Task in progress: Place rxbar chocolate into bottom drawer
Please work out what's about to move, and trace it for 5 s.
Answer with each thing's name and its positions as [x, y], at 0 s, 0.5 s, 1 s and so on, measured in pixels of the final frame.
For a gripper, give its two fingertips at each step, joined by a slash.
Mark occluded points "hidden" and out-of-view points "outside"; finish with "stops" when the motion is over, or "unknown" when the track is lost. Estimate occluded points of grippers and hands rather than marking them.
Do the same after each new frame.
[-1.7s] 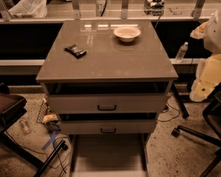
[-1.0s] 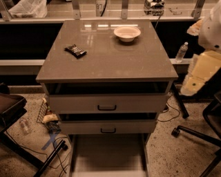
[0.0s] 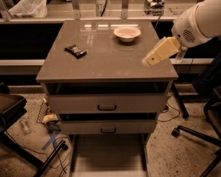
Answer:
yellow robot gripper: [146, 65]/[144, 61] [140, 57]/[139, 53] [132, 53]/[130, 50] [117, 50]/[116, 46] [98, 42]/[97, 39] [86, 42]/[85, 39] [75, 47]/[75, 44] [66, 53]/[68, 50] [64, 55]/[69, 50] [64, 54]/[73, 48] [67, 52]/[74, 47]

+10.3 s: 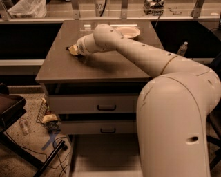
yellow robot gripper: [70, 50]/[74, 47] [69, 50]/[74, 47] [67, 52]/[75, 46] [65, 53]/[76, 46] [63, 54]/[78, 46] [63, 54]/[78, 46] [65, 52]/[75, 46] [68, 51]/[73, 47] stops

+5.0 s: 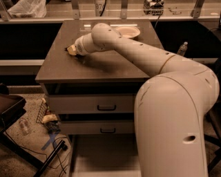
black rxbar chocolate: [75, 51] [75, 51] [75, 51] [75, 51] [75, 52] [75, 52] [75, 52] [75, 52] [74, 52] [81, 48] [88, 44]
yellow robot gripper: [68, 50]/[73, 47] [68, 50]/[73, 47] [68, 50]/[73, 47] [63, 53]/[76, 46] [56, 59]/[82, 45] [58, 59]/[82, 46] [59, 59]/[82, 46] [63, 56]/[77, 47] [67, 52]/[72, 48] [74, 47]/[79, 44] [80, 43]/[85, 39]

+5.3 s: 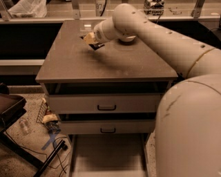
black rxbar chocolate: [93, 41] [102, 46] [110, 55] [116, 67] [120, 88] [112, 106] [103, 113] [104, 113] [109, 110] [138, 99] [163, 95]
yellow robot gripper: [85, 39]/[89, 36] [94, 43]/[99, 40] [103, 52]/[107, 49] [109, 64]/[113, 61] [113, 85]/[117, 82] [106, 103]/[111, 100] [97, 110]/[102, 108] [98, 111]/[103, 108] [103, 108]/[107, 105] [131, 96]/[135, 94] [157, 92]/[161, 89]

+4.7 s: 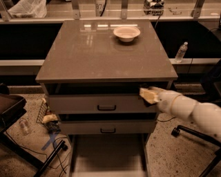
black rxbar chocolate: [147, 95] [161, 96] [157, 103] [153, 114] [148, 133] [143, 148] [139, 154] [129, 158] [120, 158] [113, 160] [109, 165]
yellow robot gripper: [140, 92]/[145, 90] [155, 93]/[159, 91] [152, 100]/[156, 97] [148, 111]/[152, 108] [143, 131]/[147, 127] [138, 146]/[142, 141] [133, 152]/[138, 147] [123, 157]/[128, 152] [115, 157]/[120, 152] [108, 159]/[113, 154] [104, 164]/[109, 159]

